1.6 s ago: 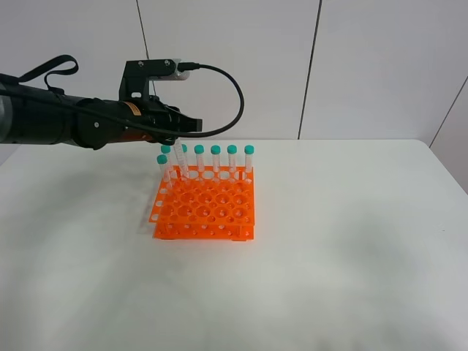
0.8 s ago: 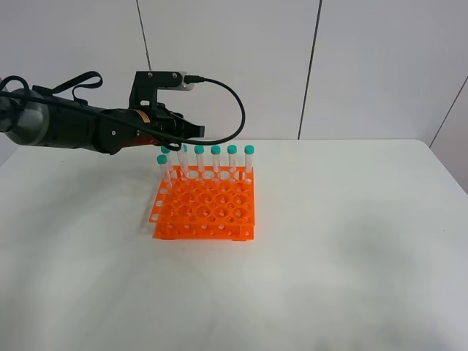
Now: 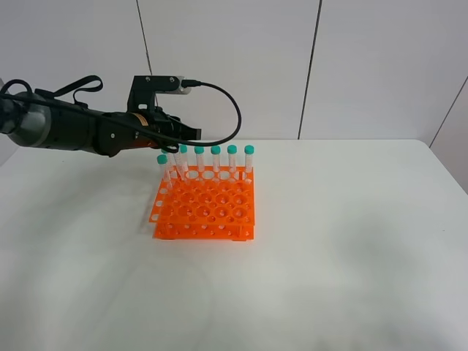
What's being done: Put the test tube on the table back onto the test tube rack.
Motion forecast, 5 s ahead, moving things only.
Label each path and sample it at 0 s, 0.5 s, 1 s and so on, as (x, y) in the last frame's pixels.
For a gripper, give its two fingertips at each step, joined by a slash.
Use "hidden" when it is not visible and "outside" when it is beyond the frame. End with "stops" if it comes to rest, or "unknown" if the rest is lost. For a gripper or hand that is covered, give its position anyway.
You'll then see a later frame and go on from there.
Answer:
clear test tube with green cap: (178, 162) (179, 166) (181, 171) (181, 173) (181, 173) (181, 173) (182, 174) (182, 175) (182, 177) (184, 178) (189, 180)
black robot gripper: (179, 144)/(170, 143) (180, 147)/(171, 146) (181, 152)/(173, 151) (182, 154)/(173, 152) (182, 154)/(173, 152) (182, 154)/(173, 153) (183, 155)/(174, 153) (183, 156)/(174, 154) (183, 158)/(174, 156) (185, 159)/(176, 158) (190, 161)/(181, 159)

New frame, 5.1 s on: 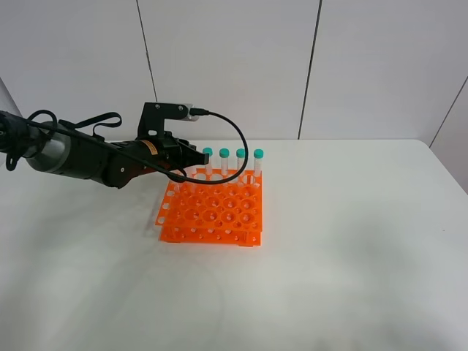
black robot gripper: (192, 162)/(183, 159) (192, 163)/(183, 160) (194, 163)/(186, 160) (197, 162)/(188, 159) (197, 162)/(188, 159) (198, 162)/(187, 159) (203, 163)/(183, 157) (201, 161)/(178, 156) (185, 155)/(164, 151) (169, 149)/(149, 145) (147, 151)/(128, 148)

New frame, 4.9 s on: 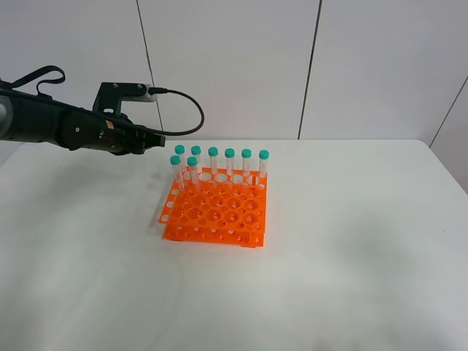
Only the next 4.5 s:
black robot gripper: (150, 149)/(131, 146) (131, 158)/(110, 155) (110, 163)/(86, 161) (70, 160)/(46, 159) (32, 166)/(8, 166) outside outside outside outside outside

